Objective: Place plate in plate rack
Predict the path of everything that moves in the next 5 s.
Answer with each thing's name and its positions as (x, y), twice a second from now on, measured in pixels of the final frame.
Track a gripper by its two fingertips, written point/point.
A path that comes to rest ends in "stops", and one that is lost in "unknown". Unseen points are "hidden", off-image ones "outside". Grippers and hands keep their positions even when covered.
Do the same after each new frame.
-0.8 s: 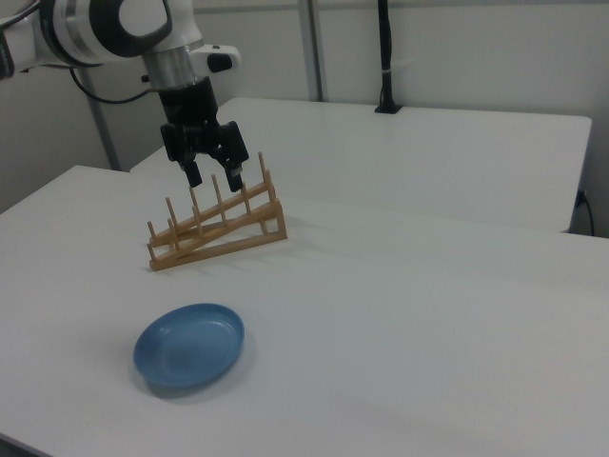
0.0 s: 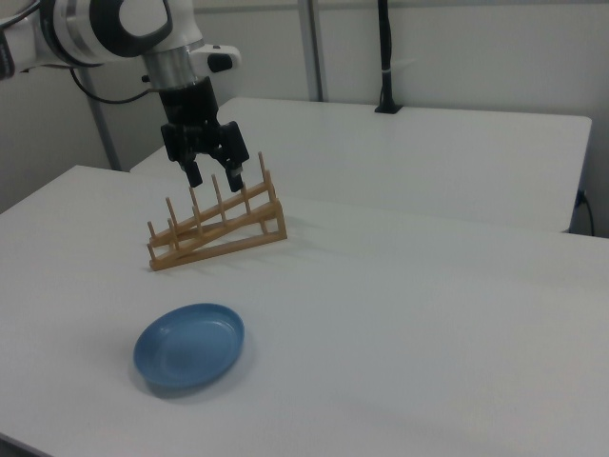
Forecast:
blue plate: (189, 347) (189, 347) (189, 347) (189, 347) (195, 340) (200, 334) (207, 323) (218, 291) (213, 248) (205, 204) (203, 176)
gripper: (237, 190)/(199, 186) (253, 205)/(211, 202) (262, 266)/(214, 263) (264, 329)/(221, 324) (248, 356)/(233, 355) (244, 352)/(240, 352) (255, 312)/(252, 312) (263, 275)/(261, 275) (254, 259)/(252, 259) (240, 204)/(238, 205) (233, 131)/(231, 132)

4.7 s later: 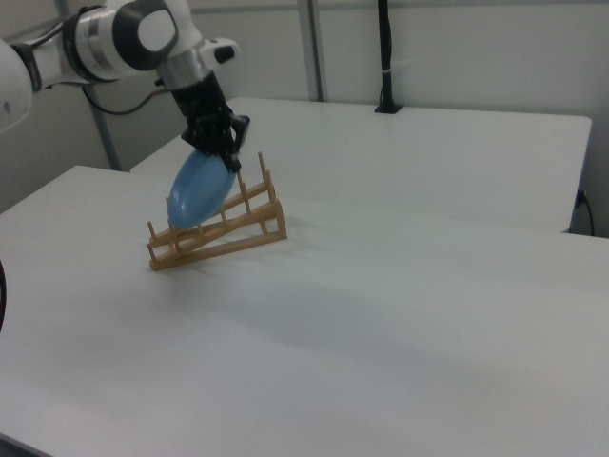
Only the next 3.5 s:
blue plate: (202, 187) (204, 170) (205, 153) (205, 151) (202, 175) (203, 190) stops
gripper: (237, 169)/(235, 169) (227, 127)/(225, 127) (213, 128)/(212, 128) (214, 143)/(213, 144) (206, 163)/(205, 163) (210, 161)/(198, 168) (196, 146)/(173, 150) (208, 152)/(177, 154)

